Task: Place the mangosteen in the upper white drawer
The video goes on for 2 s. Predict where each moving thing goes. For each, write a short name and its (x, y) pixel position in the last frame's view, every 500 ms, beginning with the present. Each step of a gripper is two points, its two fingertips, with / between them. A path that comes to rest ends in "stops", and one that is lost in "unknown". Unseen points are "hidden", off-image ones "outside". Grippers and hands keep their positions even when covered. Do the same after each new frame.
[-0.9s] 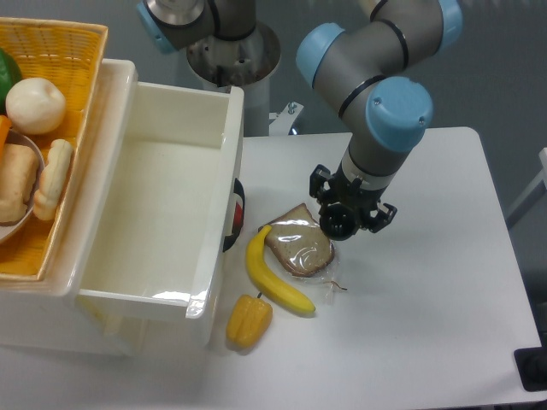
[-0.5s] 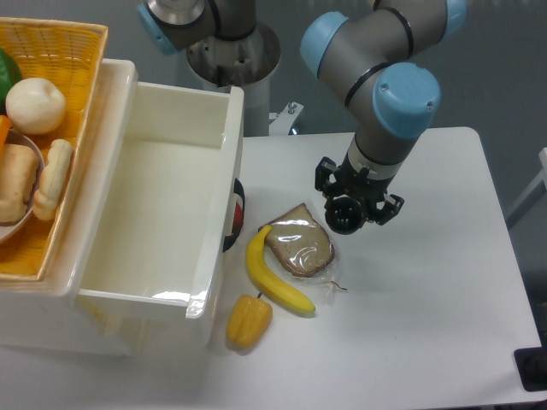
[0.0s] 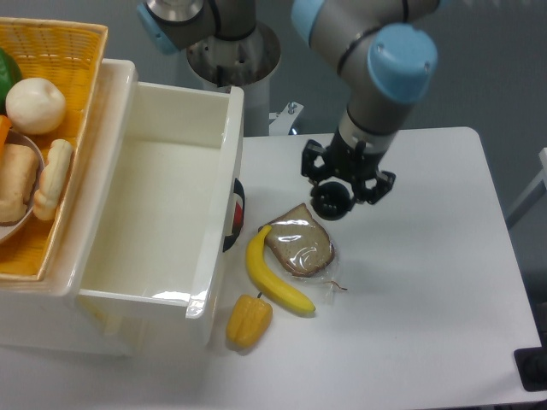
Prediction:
dark round mangosteen: (331, 201) (291, 169) (231, 146) (185, 159) (154, 213)
gripper: (342, 205)/(328, 199) (297, 170)/(281, 165) (238, 146)/(215, 139) (202, 153)/(174, 142) (215, 154)/(158, 130)

